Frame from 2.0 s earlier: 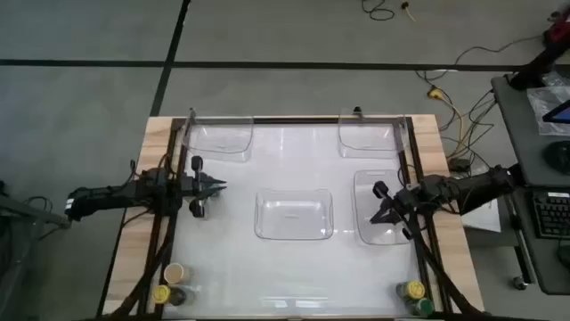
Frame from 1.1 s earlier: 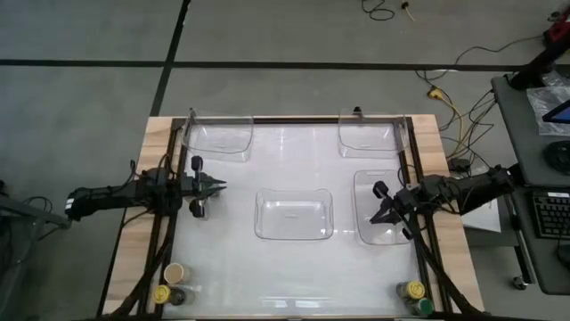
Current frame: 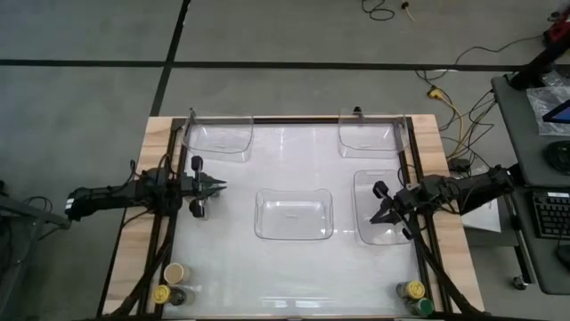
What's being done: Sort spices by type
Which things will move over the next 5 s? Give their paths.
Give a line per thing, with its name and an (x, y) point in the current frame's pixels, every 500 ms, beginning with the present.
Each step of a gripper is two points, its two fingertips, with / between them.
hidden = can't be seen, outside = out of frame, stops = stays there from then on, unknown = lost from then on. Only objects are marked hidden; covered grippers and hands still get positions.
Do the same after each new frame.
robot's left gripper: (227, 184)/(227, 187) (227, 184)/(227, 187) (227, 184)/(227, 187) (218, 173)/(217, 175) (214, 159)/(214, 161) (211, 152)/(213, 157) (214, 151)/(216, 157) (212, 160)/(215, 168) (208, 163)/(216, 176) (204, 170)/(213, 182) (198, 176)/(211, 185)

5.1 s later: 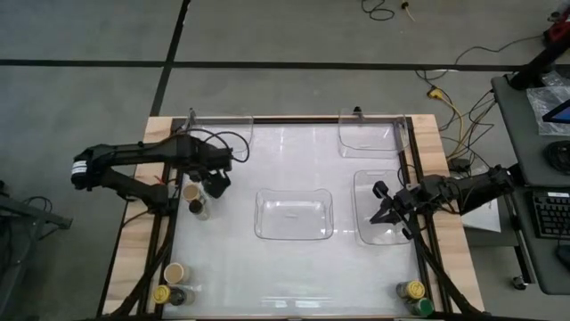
green-capped spice jar: hidden hidden (211, 186) (211, 186) hidden hidden hidden hidden hidden (278, 167) (279, 168)
robot's left gripper: (199, 173)/(211, 183) (205, 173)/(204, 189) (208, 172)/(206, 191) (210, 175)/(209, 193) (208, 181)/(207, 196) (213, 183)/(212, 193) (228, 175)/(228, 186) (240, 171)/(242, 181) (259, 162)/(265, 169) (273, 163)/(282, 167) (276, 166)/(285, 171)
robot's right gripper: (369, 223)/(369, 223) (369, 223)/(369, 223) (369, 223)/(369, 223) (369, 223)/(369, 223) (369, 223)/(369, 223) (369, 223)/(369, 223) (369, 223)/(369, 223) (369, 223)/(369, 223) (368, 221)/(368, 221) (366, 218)/(366, 218) (381, 199)/(381, 199)

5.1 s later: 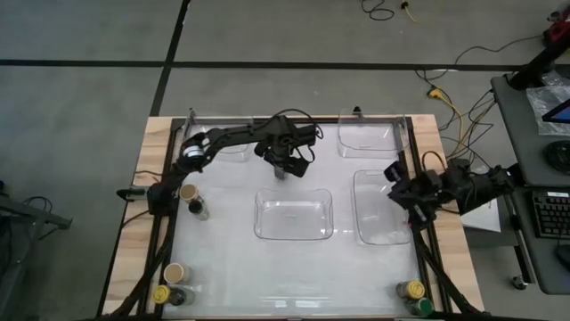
robot's left gripper: (276, 166)/(285, 171) (277, 163)/(288, 170) (277, 161)/(288, 169) (279, 157)/(287, 168) (269, 127)/(275, 140) (242, 107)/(249, 121) (220, 98)/(228, 112) stops
robot's right gripper: (384, 196)/(384, 196) (381, 187)/(381, 187) (370, 185)/(368, 180) (339, 182)/(341, 167) (305, 173)/(318, 157) (281, 168)/(297, 156) (273, 165)/(290, 155) (275, 168)/(291, 158) (277, 167)/(289, 161) (279, 167)/(288, 161) (281, 172)/(286, 162)

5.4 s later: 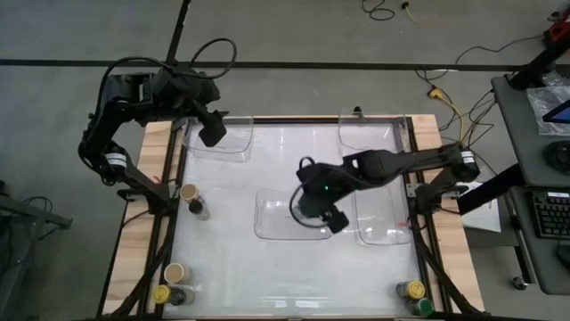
green-capped spice jar: (310, 210) (312, 231) (312, 220) (316, 224) (320, 227) stops
robot's left gripper: (221, 101)/(229, 115) (231, 128)/(235, 141) (226, 142)/(229, 155) (228, 144)/(232, 156) (233, 143)/(237, 156) (232, 141)/(237, 154) (232, 141)/(237, 154) (233, 141)/(236, 155) (233, 136)/(235, 152) (229, 133)/(229, 150) (222, 136)/(221, 153)
robot's right gripper: (307, 216)/(300, 204) (315, 236)/(303, 231) (320, 224)/(308, 219) (323, 225)/(312, 222) (324, 230)/(312, 226) (325, 232)/(312, 227) (324, 232)/(308, 224) (328, 229)/(313, 215) (322, 214)/(321, 205) (317, 213)/(317, 213) (315, 217)/(315, 217)

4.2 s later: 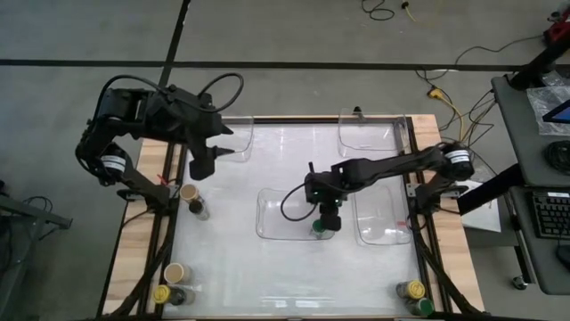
robot's left gripper: (232, 135)/(233, 151) (225, 132)/(225, 149) (222, 137)/(221, 154) (222, 137)/(221, 154) (222, 137)/(221, 154) (222, 137)/(221, 154) (222, 137)/(221, 154) (222, 137)/(221, 154) (218, 136)/(217, 153) (225, 139)/(226, 155) (235, 139)/(235, 155)
robot's right gripper: (320, 213)/(320, 210) (317, 216)/(317, 216) (315, 218)/(315, 218) (312, 218)/(312, 218) (311, 219)/(311, 219) (313, 218)/(313, 218) (311, 224)/(311, 224) (309, 224)/(309, 224) (294, 212)/(294, 212) (314, 231)/(314, 222) (357, 273)/(358, 255)

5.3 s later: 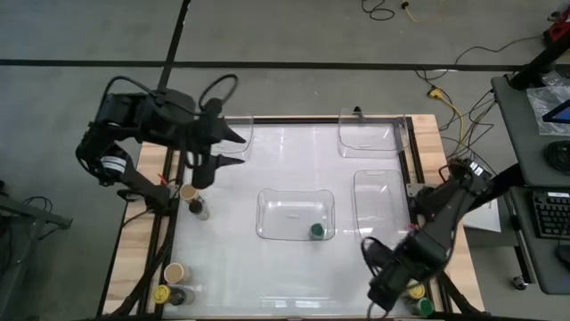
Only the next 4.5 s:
green-capped spice jar: (419, 306) hidden hidden hidden hidden hidden hidden hidden (355, 278) (340, 267)
robot's left gripper: (246, 144)/(245, 162) (253, 186)/(245, 204) (285, 197)/(277, 216) (295, 203)/(289, 221) (296, 200)/(289, 218) (294, 200)/(287, 217) (278, 189)/(271, 207) (266, 179)/(260, 197) (244, 163)/(237, 180) (215, 173)/(205, 188)
robot's right gripper: (387, 295)/(398, 279) (418, 319)/(434, 303) (419, 318)/(433, 299) outside/(437, 306) (422, 319)/(434, 304) (424, 319)/(431, 309) outside/(421, 317) (381, 309)/(392, 301) (346, 279)/(358, 277) (327, 273)/(339, 273)

